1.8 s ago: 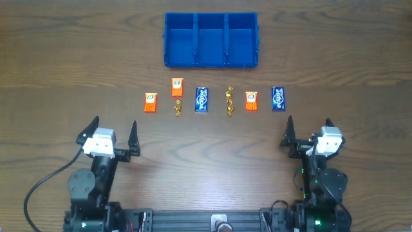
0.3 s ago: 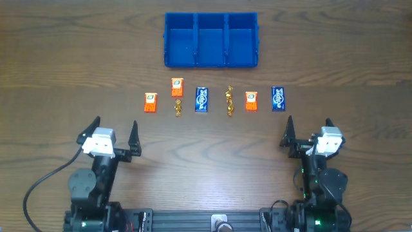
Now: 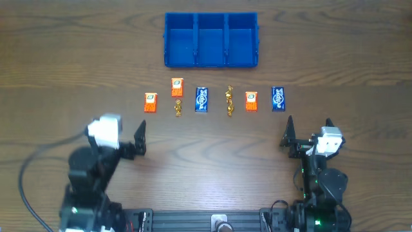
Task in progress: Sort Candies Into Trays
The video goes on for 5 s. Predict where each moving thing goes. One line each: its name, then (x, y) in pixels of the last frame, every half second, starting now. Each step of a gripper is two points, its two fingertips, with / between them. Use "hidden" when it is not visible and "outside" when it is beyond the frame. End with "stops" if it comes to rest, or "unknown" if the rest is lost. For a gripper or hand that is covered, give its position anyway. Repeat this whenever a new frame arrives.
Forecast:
orange Tic Tac box: (151, 102) (151, 102) hidden hidden hidden hidden hidden hidden hidden hidden (182, 51)
robot's left gripper: (115, 111)/(148, 120) (130, 78)/(161, 84) (142, 102)/(169, 103) (140, 100)/(166, 102) (142, 99)/(167, 102) (150, 100)/(160, 101) (153, 89)/(162, 89) (172, 9)/(183, 9) (180, 23)/(190, 24) (179, 22)/(189, 22) (172, 26)/(199, 27)

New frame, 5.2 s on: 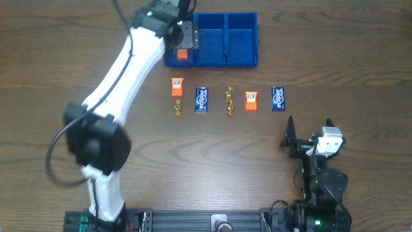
orange Tic Tac box: (177, 87) (177, 87) (177, 87) (177, 89) (178, 89) (181, 86) hidden hidden hidden (182, 55) (182, 55)
robot's left gripper: (171, 32)/(198, 33) (173, 73)/(198, 74) (176, 81)/(197, 81) (172, 82)/(193, 81) (180, 82)/(188, 82) (182, 79)/(191, 80) (180, 6)/(192, 6) (176, 28)/(186, 28) (179, 28)/(189, 28) (176, 29)/(193, 29) (174, 31)/(203, 32)

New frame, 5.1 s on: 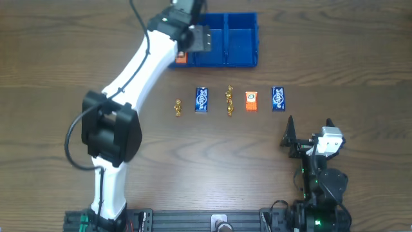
robot's left gripper: (181, 34)/(211, 35) (237, 77)/(269, 83) (247, 100)/(274, 104) (248, 101)/(271, 103) (246, 99)/(266, 100) (251, 99)/(261, 100) (251, 99)/(261, 100) (224, 26)/(237, 26) (181, 10)/(193, 10) (181, 28)/(191, 28) (182, 31)/(192, 32)

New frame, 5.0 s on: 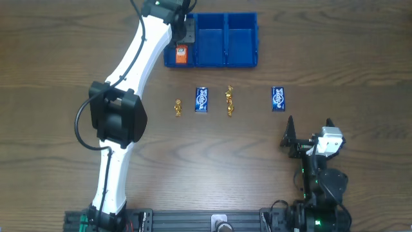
robot's left gripper: (182, 31)/(192, 32) (179, 32)/(189, 32) (170, 32)/(199, 33) (159, 10)/(192, 9) (93, 24)/(136, 23) (80, 87)/(121, 89) (101, 113)/(136, 118) stops

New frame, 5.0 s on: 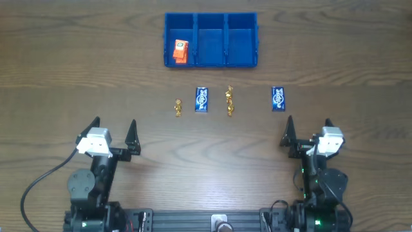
robot's right gripper: (293, 114)/(328, 117) (293, 98)/(328, 101) (278, 78)/(311, 80) (261, 94)/(291, 94) (262, 94)/(291, 94) (264, 95)/(291, 96) (271, 96)/(284, 96) (272, 95)/(282, 95) (228, 25)/(240, 24) (207, 30)/(219, 30) (206, 32)/(217, 32)

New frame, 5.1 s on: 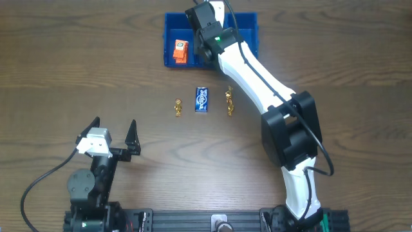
robot's right gripper: (206, 33)/(217, 33) (207, 36)/(218, 37) (198, 35)/(227, 36) (198, 37)/(227, 38) (191, 72)/(221, 73) (187, 89)/(216, 92) (192, 96)/(210, 98) (197, 96)/(205, 97) (197, 70)/(207, 70) (212, 8)/(224, 9) (207, 24)/(218, 24)

